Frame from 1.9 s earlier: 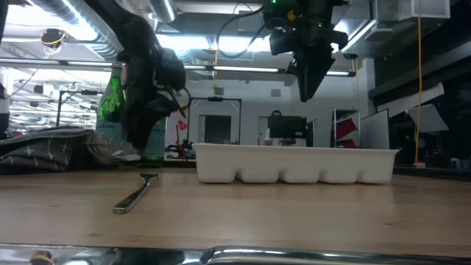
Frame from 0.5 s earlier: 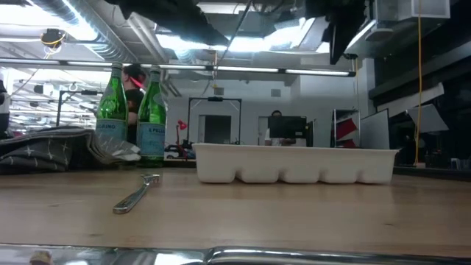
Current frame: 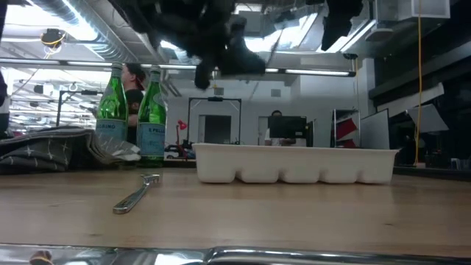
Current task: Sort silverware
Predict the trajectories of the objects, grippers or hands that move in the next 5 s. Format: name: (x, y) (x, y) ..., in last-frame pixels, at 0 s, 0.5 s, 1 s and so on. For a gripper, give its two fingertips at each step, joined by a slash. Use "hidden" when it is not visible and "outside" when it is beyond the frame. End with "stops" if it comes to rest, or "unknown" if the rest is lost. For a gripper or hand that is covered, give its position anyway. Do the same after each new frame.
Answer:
silver table knife: (266, 66) (269, 113) (271, 141) hidden hidden hidden hidden hidden hidden hidden hidden
robot's left gripper: (266, 68)/(265, 70) (274, 127)/(272, 130) (270, 142)/(268, 145) (277, 132)/(271, 141) (278, 77)/(278, 81) (270, 85)/(270, 86) (265, 95)/(267, 92) (265, 95)/(267, 93) (265, 95)/(267, 93) (262, 101)/(263, 98) (259, 105)/(260, 103)
robot's right gripper: (323, 44)/(323, 50) (316, 41)/(316, 47) (312, 40)/(313, 46) (313, 43)/(315, 49) (347, 72)/(353, 72) (365, 116)/(375, 115) (362, 141)/(374, 142) (363, 158)/(375, 160) (363, 160)/(375, 162) (367, 173)/(380, 174) (371, 179)/(381, 179)

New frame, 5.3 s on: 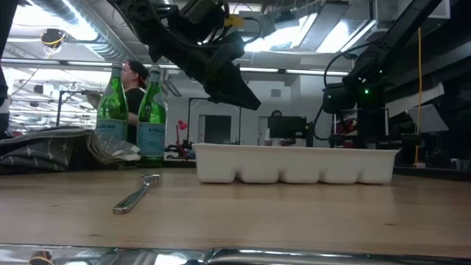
silver table knife: hidden hidden hidden hidden (329, 130) (289, 100) (264, 78) (258, 75) (264, 93) (266, 120) (267, 142)
robot's left gripper: (257, 107)/(259, 105) (257, 107)/(259, 105) (257, 107)/(259, 105) (257, 108)/(259, 104) (256, 109)/(260, 104) (243, 123)/(248, 117) (230, 107)/(235, 100) (185, 81)/(191, 74) (177, 76)/(183, 70) stops
robot's right gripper: (374, 179)/(376, 179) (372, 174)/(375, 174) (370, 169)/(373, 169) (359, 163)/(362, 163) (322, 128)/(324, 129) (283, 95)/(284, 97) (261, 73)/(261, 73) (256, 71)/(254, 70) (272, 102)/(269, 100) (281, 132)/(278, 131) (277, 139)/(273, 136)

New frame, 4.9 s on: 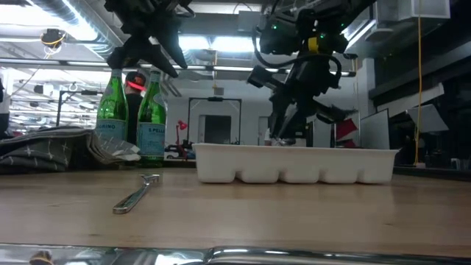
silver fork: (138, 194) (138, 194) (138, 194) (138, 194) (138, 194) (138, 193) (140, 193) (142, 193) (147, 192) (169, 183) (170, 160)
robot's left gripper: (178, 76)/(185, 70) (178, 76)/(185, 69) (172, 53)/(182, 44) (163, 97)/(177, 88) (144, 156)/(161, 150) (138, 175)/(154, 170) (143, 193)/(159, 189) (154, 192)/(169, 188) (162, 190)/(163, 190) (164, 179)/(164, 179) (166, 171)/(166, 171)
robot's right gripper: (277, 139)/(274, 137) (280, 140)/(272, 137) (252, 126)/(246, 121) (246, 120)/(244, 116) (263, 111)/(262, 108) (270, 72)/(269, 70) (273, 60)/(272, 59) stops

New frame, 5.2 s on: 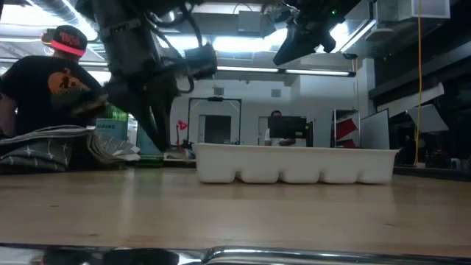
silver fork: (171, 151) (205, 103) (243, 120) (238, 135) hidden hidden hidden hidden hidden hidden hidden
robot's left gripper: (167, 149)/(167, 149) (203, 99)/(203, 99) (238, 119)/(238, 119) (236, 147)/(236, 147) (236, 156)/(238, 155) (234, 146)/(241, 140) (240, 112)/(244, 103) (238, 112)/(242, 103) (238, 110)/(242, 101) (232, 99)/(236, 87) (207, 78)/(209, 60)
robot's right gripper: (276, 64)/(274, 62) (276, 64)/(275, 62) (283, 71)/(281, 69) (285, 72)/(284, 72) (288, 73)/(288, 75) (302, 69)/(304, 75) (372, 77)/(379, 82) (435, 96)/(447, 97) outside outside outside

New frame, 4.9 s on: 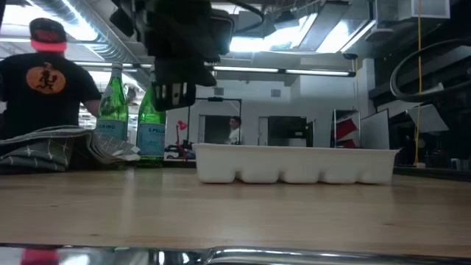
silver spoon: hidden hidden hidden hidden hidden hidden hidden (467, 185) (418, 102) (305, 78) (229, 105)
robot's left gripper: (213, 82)/(216, 65) (196, 71)/(197, 51) (204, 74)/(206, 55) (206, 76)/(208, 58) (206, 77)/(207, 58) (206, 77)/(207, 58) (206, 77)/(207, 58) (206, 63)/(207, 44) outside (189, 13)/outside (186, 19)/(186, 6)
robot's right gripper: outside outside outside outside outside outside outside outside (412, 106)/(413, 107) (287, 77)/(288, 78) (223, 101)/(223, 101)

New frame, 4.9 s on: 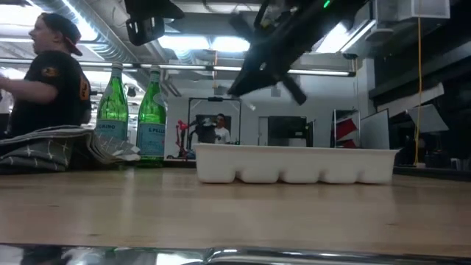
silver spoon: (234, 97) (207, 137) hidden hidden hidden hidden hidden hidden hidden hidden hidden
robot's left gripper: (184, 17)/(184, 3) (189, 30)/(190, 19) (189, 32)/(191, 21) (189, 32)/(191, 21) (187, 35)/(189, 24) (196, 11)/outside outside outside outside (286, 137)/(276, 118) (279, 181)/(274, 177)
robot's right gripper: (231, 94)/(231, 95) (206, 131)/(206, 132) (207, 156)/(210, 158) (203, 154)/(209, 160) (207, 142)/(214, 150) (221, 111)/(226, 119) (290, 88)/(293, 95) (305, 32)/(308, 45) (318, 20)/(322, 35) stops

